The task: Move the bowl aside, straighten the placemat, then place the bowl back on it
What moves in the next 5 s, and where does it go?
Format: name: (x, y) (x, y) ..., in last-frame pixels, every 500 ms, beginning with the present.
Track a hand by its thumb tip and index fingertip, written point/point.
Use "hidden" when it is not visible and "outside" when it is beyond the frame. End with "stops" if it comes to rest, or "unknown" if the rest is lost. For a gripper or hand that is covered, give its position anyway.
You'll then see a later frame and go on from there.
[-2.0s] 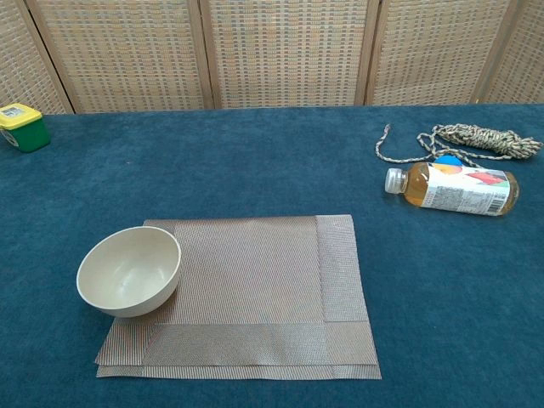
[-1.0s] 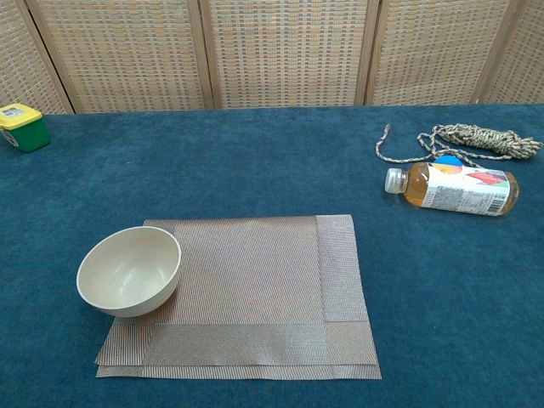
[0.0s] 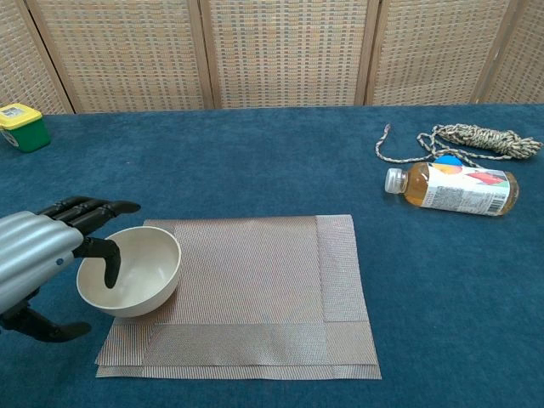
cream bowl: (129, 272) (130, 260) (59, 218) (11, 201) (8, 223) (3, 223) stops
left robot hand: (88, 327)/(110, 285) (110, 308)/(110, 293) (43, 265)/(38, 253) outside outside outside (8, 309)/(60, 218) (68, 358)/(127, 260) (85, 370)/(145, 273) (93, 372)/(152, 280) (106, 366)/(161, 283)

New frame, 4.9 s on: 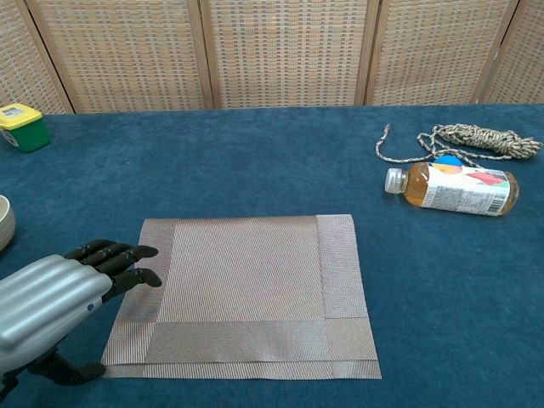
brown woven placemat: (245, 298) (247, 296) (247, 296) (246, 296) (242, 296) (239, 291) (238, 267) (239, 261) (239, 264) stops
left robot hand: (103, 369)/(159, 284) (118, 355)/(170, 278) (136, 338)/(180, 278) (137, 324)/(155, 298) (128, 302)/(136, 285) (122, 210)/(120, 198) (144, 161)/(139, 154) (158, 166)/(156, 110) (145, 168)/(142, 85) (53, 182)/(64, 91) outside

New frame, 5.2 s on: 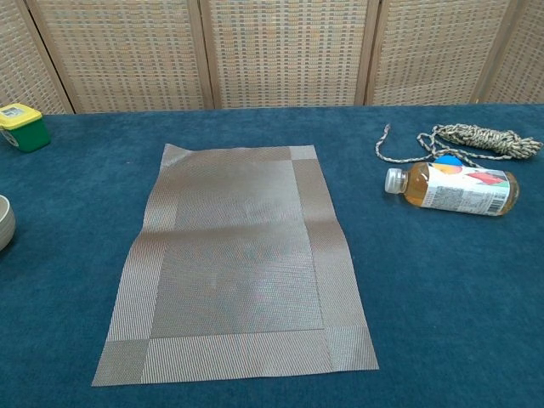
brown woven placemat: (239, 267) (239, 267) (239, 267) (239, 267) (239, 267) (238, 265) (237, 261) (237, 260) (234, 259) stops
right robot hand: outside (507, 404)/(418, 251) (423, 406)/(342, 266) (380, 404)/(320, 270) (359, 398)/(310, 270) (344, 380)/(303, 265) (333, 354)/(298, 260) (338, 341)/(305, 264) (332, 327)/(321, 293) (331, 307)/(323, 296) (333, 308)/(330, 301)

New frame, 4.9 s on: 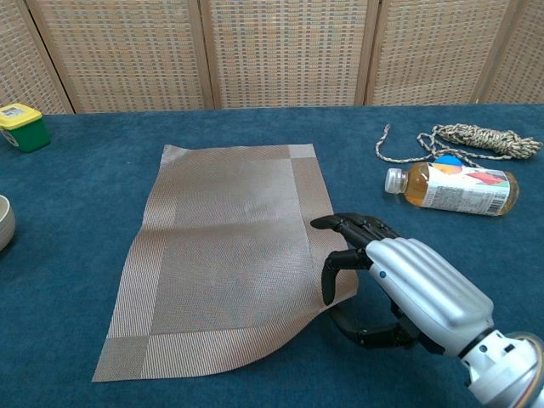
brown woven placemat: (231, 258) (235, 258) (280, 259) (357, 258) (387, 278) (374, 286) stops
left robot hand: outside outside outside outside outside outside (21, 261)/(70, 146) (94, 277)/(136, 217) (129, 297)/(162, 250) (158, 308)/(188, 267) (180, 302)/(203, 270)
right robot hand: (331, 309)/(328, 303) (344, 304)/(340, 297) (433, 253)/(426, 243) (515, 197)/(501, 182) (541, 158)/(522, 136) outside outside outside outside outside outside

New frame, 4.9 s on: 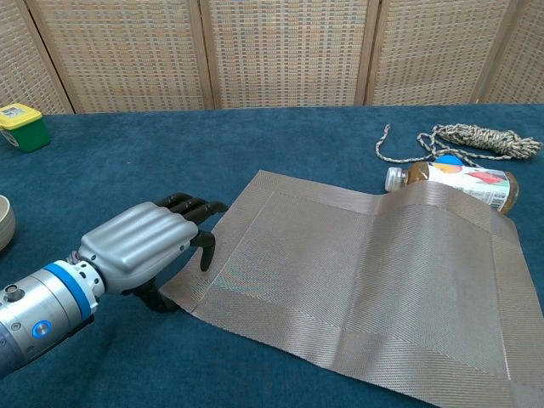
brown woven placemat: (374, 286) (377, 286) (370, 286) (348, 288) (320, 295) (301, 308) (288, 317) stops
left robot hand: (177, 305)/(204, 269) (193, 288)/(201, 278) (177, 286)/(179, 276) (149, 279)/(146, 274) (118, 304)/(114, 299) (90, 369)/(82, 362) (71, 406)/(63, 402) (47, 406)/(115, 353) (13, 361)/(127, 254) (0, 294)/(64, 188) (0, 263)/(30, 156)

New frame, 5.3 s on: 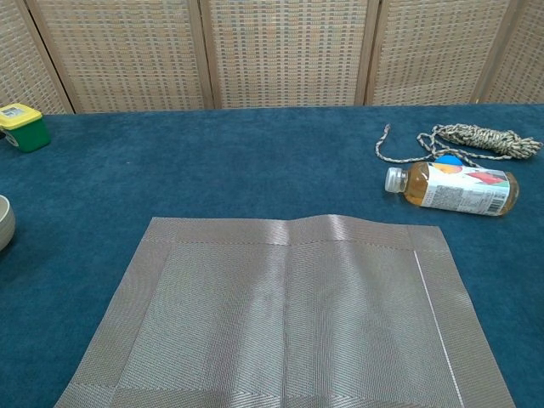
cream bowl: (3, 223) (3, 223) (3, 223) (3, 223) (6, 222) (28, 211) (113, 217) (208, 255) (252, 281) (261, 287) (262, 288)
left robot hand: outside outside outside outside outside (12, 243)/(9, 229) (82, 256)/(81, 244) (173, 293)/(175, 283) (204, 323)/(234, 281) (138, 298)/(186, 213) (49, 255)/(94, 140)

